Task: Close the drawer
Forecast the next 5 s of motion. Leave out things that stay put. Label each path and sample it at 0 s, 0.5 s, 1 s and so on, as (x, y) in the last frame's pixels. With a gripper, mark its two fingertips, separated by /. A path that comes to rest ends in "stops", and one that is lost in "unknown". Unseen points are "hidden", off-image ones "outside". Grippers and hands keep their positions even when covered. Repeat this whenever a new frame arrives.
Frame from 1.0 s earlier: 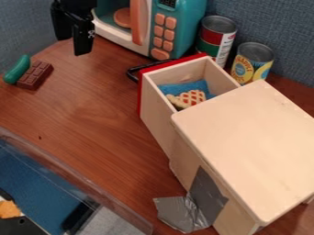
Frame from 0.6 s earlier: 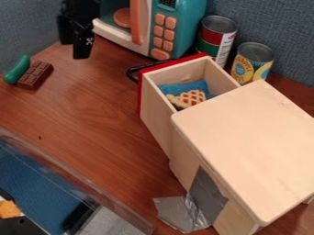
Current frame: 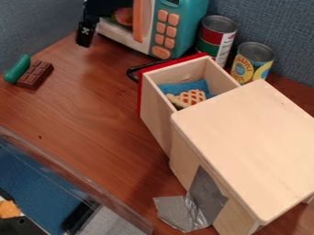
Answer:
wooden drawer with red front: (192, 105) (192, 105) (192, 105) (192, 106) (195, 108) (205, 119) (227, 145) (235, 155) stops
black robot gripper: (83, 46)/(90, 34) (102, 59)/(122, 47) (114, 66)/(139, 53) (114, 69)/(140, 55) (127, 79)/(153, 66) (136, 91)/(162, 78) (158, 106)/(187, 94) (153, 105)/(177, 92) (129, 92)/(144, 79) (105, 80)/(111, 65) (91, 73)/(91, 57)

